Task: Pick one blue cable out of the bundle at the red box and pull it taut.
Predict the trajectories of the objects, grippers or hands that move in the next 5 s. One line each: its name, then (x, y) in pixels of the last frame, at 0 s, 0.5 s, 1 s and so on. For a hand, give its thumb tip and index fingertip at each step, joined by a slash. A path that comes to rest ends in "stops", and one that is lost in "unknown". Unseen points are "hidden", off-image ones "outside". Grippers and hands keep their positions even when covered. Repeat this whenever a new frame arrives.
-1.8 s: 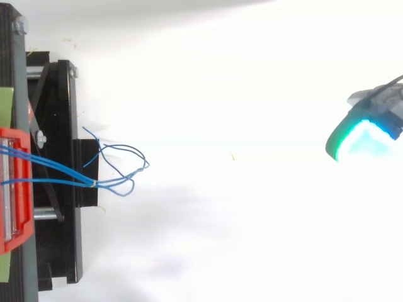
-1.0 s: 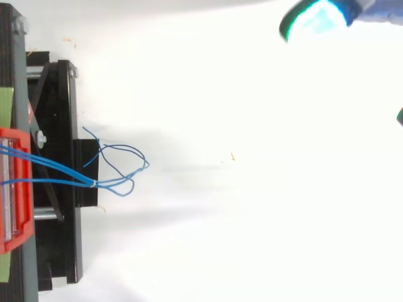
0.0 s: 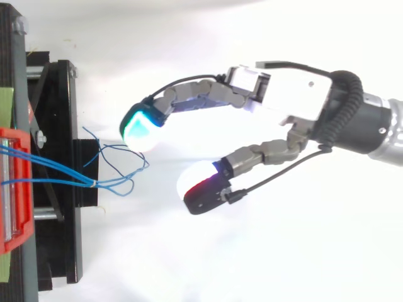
blue cable: (101, 174) (101, 174) (100, 174) (100, 175) (100, 176) (100, 176) (100, 177) (101, 179) (101, 174) (101, 166) (102, 161)
blue cable: (94, 177) (94, 177) (94, 177) (94, 179) (94, 179) (94, 179) (94, 181) (96, 183) (97, 177) (97, 169) (99, 162)
blue cable: (100, 182) (100, 182) (99, 182) (99, 183) (99, 184) (100, 184) (99, 186) (100, 187) (101, 183) (101, 177) (102, 172)
robot hand: (181, 194)/(135, 147) (152, 224)/(101, 174) (124, 238)/(75, 193) (113, 232)/(70, 192) (113, 206)/(79, 174) (111, 207)/(85, 176) (102, 236)/(67, 202) (95, 220)/(73, 205) (100, 207)/(83, 199) (108, 195)/(93, 190) (115, 185)/(102, 184)

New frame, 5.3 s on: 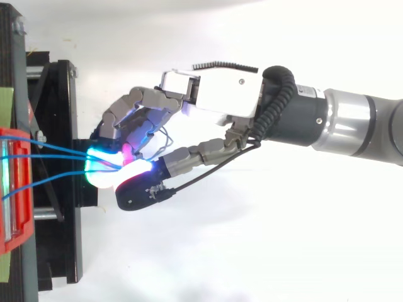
blue cable: (106, 161) (125, 164) (129, 164) (126, 159) (128, 158) (138, 151) (142, 147) stops
blue cable: (102, 162) (120, 164) (125, 164) (123, 160) (125, 160) (128, 161) (128, 160) (82, 201) (69, 217) (71, 219) (70, 222)
blue cable: (105, 171) (123, 172) (127, 173) (125, 170) (127, 169) (134, 169) (138, 169) (139, 169) (141, 173) stops
robot hand: (116, 184)/(104, 183) (134, 186)/(122, 182) (152, 197)/(130, 182) (141, 189)/(126, 181) (141, 185)/(128, 180) (153, 186)/(139, 176) (160, 185)/(143, 172) (157, 177)/(144, 170) (163, 182)/(145, 170) (164, 185)/(144, 169) (159, 182)/(143, 168)

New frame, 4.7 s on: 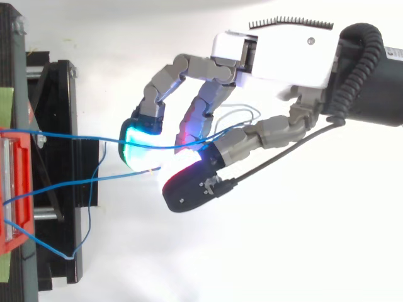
blue cable: (145, 147) (143, 147) (141, 147) (141, 147) (146, 149) (152, 150) (157, 154) (163, 167) (165, 172) (155, 170) (150, 170)
blue cable: (141, 172) (139, 172) (137, 172) (137, 172) (143, 172) (148, 171) (154, 173) (159, 183) (161, 188) (146, 189) (115, 195)
robot hand: (161, 185)/(144, 169) (158, 180)/(143, 168) (155, 175)/(143, 167) (155, 172)/(144, 165) (164, 173)/(151, 165) (172, 175)/(158, 165) (180, 179)/(166, 167) (182, 189)/(174, 177) (185, 193)/(175, 181) (187, 197)/(174, 182) (185, 195)/(169, 183)

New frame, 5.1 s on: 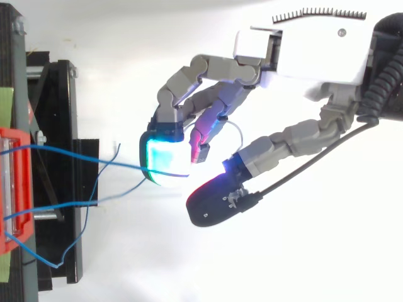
blue cable: (150, 170) (150, 172) (152, 173) (154, 173) (158, 181) (165, 187) (164, 194) (161, 199) (162, 199) (168, 204) (172, 211)
blue cable: (108, 197) (91, 195) stops
robot hand: (184, 194)/(168, 184) (184, 199)/(169, 188) (188, 202)/(172, 190) (190, 208)/(178, 194) (193, 217)/(182, 203) (193, 221)/(183, 206) (204, 228)/(196, 213) (214, 233)/(207, 218) (220, 238)/(211, 221) (227, 246)/(216, 227) (230, 248)/(218, 231)

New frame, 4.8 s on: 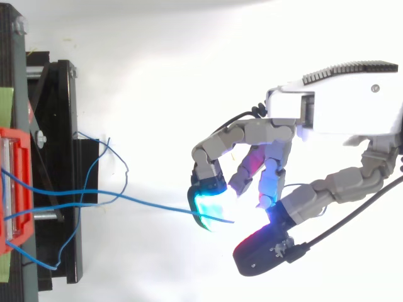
blue cable: (175, 209) (168, 214) (164, 216) (167, 213) (167, 213) (165, 216) (165, 220) (164, 222) (164, 223) (165, 226) (165, 227)
robot hand: (230, 247)/(219, 230) (228, 249)/(217, 232) (226, 252)/(215, 235) (230, 257)/(216, 238) (224, 252)/(215, 242) (219, 251)/(214, 245) (222, 256)/(214, 247) (226, 263)/(213, 250) (233, 278)/(210, 253) (225, 272)/(212, 257) (225, 271)/(212, 257)

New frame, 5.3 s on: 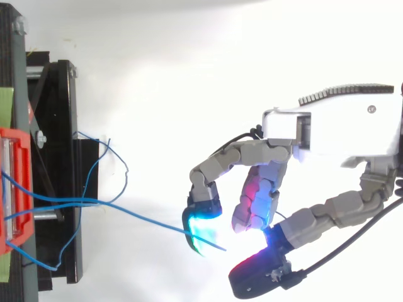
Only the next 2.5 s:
robot hand: (225, 270)/(212, 255) (227, 270)/(212, 255) (236, 283)/(221, 256) (234, 282)/(219, 259) (233, 279)/(219, 258) (232, 277)/(219, 256)

